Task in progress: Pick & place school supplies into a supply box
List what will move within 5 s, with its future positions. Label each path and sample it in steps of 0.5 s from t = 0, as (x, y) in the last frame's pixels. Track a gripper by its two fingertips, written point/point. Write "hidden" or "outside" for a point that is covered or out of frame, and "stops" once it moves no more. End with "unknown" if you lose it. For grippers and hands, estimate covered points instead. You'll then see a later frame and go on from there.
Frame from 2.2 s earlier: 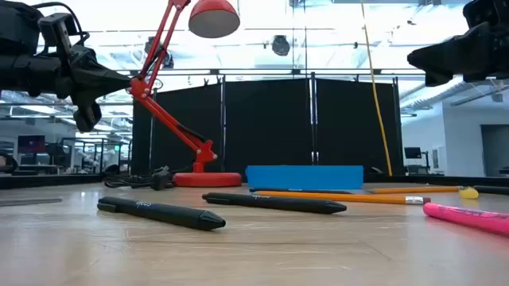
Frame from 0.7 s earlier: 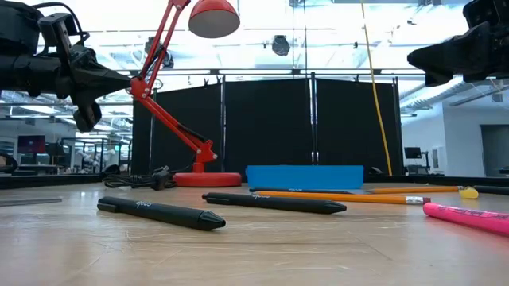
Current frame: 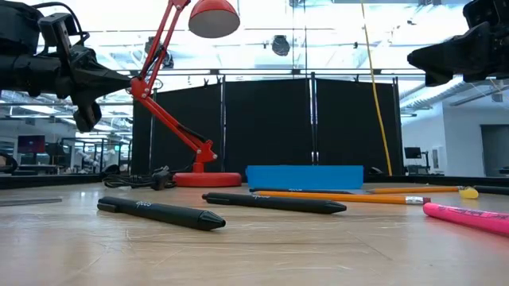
robot's left gripper: (130, 85)/(130, 82) (130, 85)/(130, 82) (130, 85)/(130, 82) (131, 82)/(130, 79) (133, 81)/(132, 78) (136, 84)/(135, 81) (135, 87)/(135, 85) (134, 95)/(134, 93) stops
robot's right gripper: (412, 67)/(407, 69) (412, 65)/(407, 66) (412, 63)/(407, 68) (408, 67)/(404, 73) (396, 42)/(392, 49) (359, 69)/(357, 72) (399, 134)/(397, 135) (409, 163)/(404, 162) (416, 185)/(407, 182) (415, 196)/(407, 192) (418, 204)/(411, 201)

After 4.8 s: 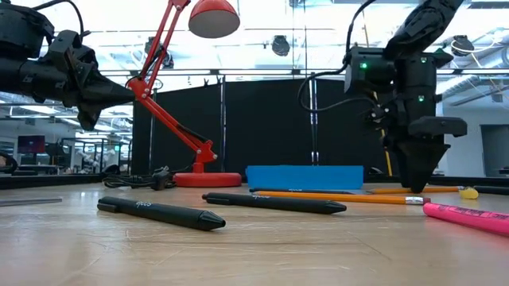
orange pencil: (417, 190) (417, 190) (417, 190) (412, 190) (411, 190) (405, 188) (387, 182) (361, 170) (334, 149) (308, 127) (300, 143)
yellow highlighter: (468, 192) (468, 192) (468, 192) (479, 193) stops
robot's right gripper: (413, 198)/(405, 196) (418, 205)/(410, 202) (416, 205)/(412, 204) (413, 204)/(412, 204) (408, 199)/(408, 199) (401, 194)/(401, 194) (378, 187)/(378, 187) (350, 174)/(350, 174) (314, 140)/(314, 140) (295, 118)/(295, 118) (292, 143)/(292, 143)

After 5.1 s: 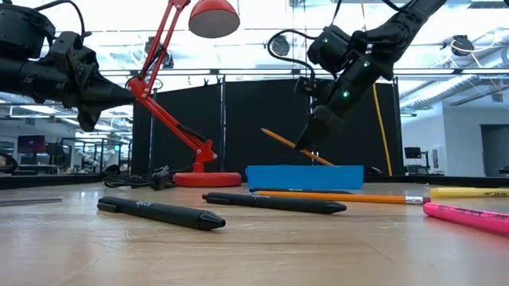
orange pencil: (300, 149) (301, 173) hidden hidden hidden hidden hidden hidden hidden hidden hidden
robot's left gripper: (134, 101)/(134, 98) (135, 101)/(134, 98) (135, 101)/(134, 99) (135, 98)/(135, 96) (135, 101)/(134, 99) (135, 115)/(135, 114) (138, 112)/(138, 111) (143, 92)/(143, 90) (142, 96)/(142, 95) (140, 108)/(140, 106) (140, 109)/(140, 107)
robot's right gripper: (295, 148)/(295, 148) (301, 172)/(301, 172) (299, 173)/(299, 171) (284, 156)/(285, 153) (279, 119)/(279, 118) (307, 89)/(307, 93) (321, 101)/(320, 106) (355, 107)/(351, 113) (374, 106)/(371, 115) (437, 130)/(431, 135) (494, 179)/(484, 177)

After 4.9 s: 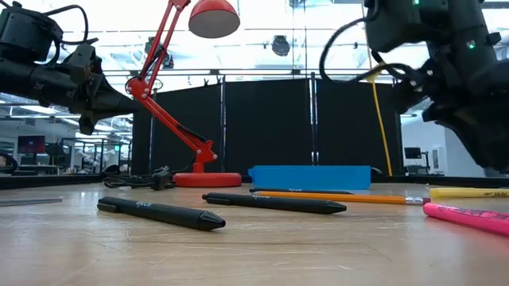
yellow highlighter: (479, 193) (479, 193) (479, 193) (481, 194) (484, 195) (432, 195) (431, 195) (431, 195) (432, 196) (434, 196) (438, 196)
robot's right gripper: (496, 177)/(486, 176) (468, 179)/(455, 175) (451, 179)/(438, 173) (453, 190)/(438, 183) (463, 199)/(448, 191) (406, 160)/(410, 164) (393, 154)/(412, 166) (391, 159)/(423, 170) (419, 183)/(453, 188) (409, 198)/(442, 203) (416, 210)/(444, 213)

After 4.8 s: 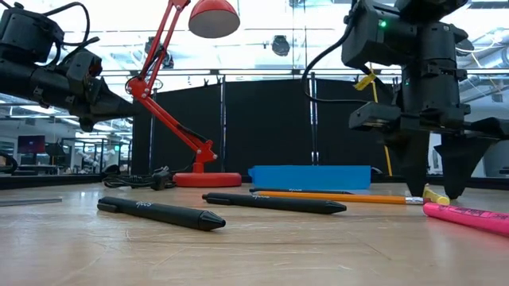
yellow highlighter: (435, 196) (442, 197) (445, 196) (436, 196) (433, 195) (417, 181) (399, 172) (346, 139) (328, 142) (321, 153) (314, 157)
robot's right gripper: (412, 208)/(445, 212) (418, 210)/(433, 212) (421, 211)/(423, 211) (415, 210)/(416, 210) (417, 209)/(419, 209) (406, 191)/(407, 191) (389, 177)/(390, 177) (340, 139)/(340, 139) (320, 138)/(320, 137) (317, 160)/(317, 159) (308, 165)/(307, 164)

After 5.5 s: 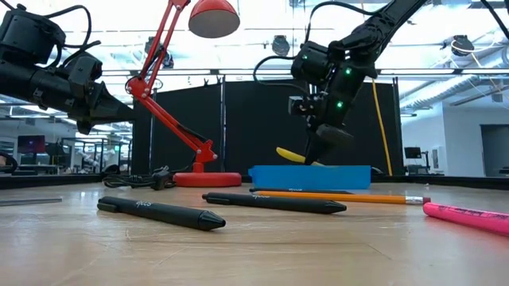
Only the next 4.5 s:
robot's left gripper: (137, 118)/(137, 117) (137, 118)/(137, 117) (137, 118)/(137, 117) (137, 118)/(137, 117) (137, 118)/(137, 117) (137, 118)/(137, 117) (136, 120)/(137, 119) (135, 123)/(135, 121) (132, 142)/(133, 141) (132, 146)/(133, 144)
robot's right gripper: (305, 164)/(304, 162) (302, 162)/(302, 161) (292, 158)/(293, 155) (281, 149)/(282, 148) (262, 135)/(263, 134) (243, 103)/(243, 103) (242, 96)/(242, 96) (305, 135)/(305, 135) (343, 151)/(343, 151) (372, 172)/(372, 176)

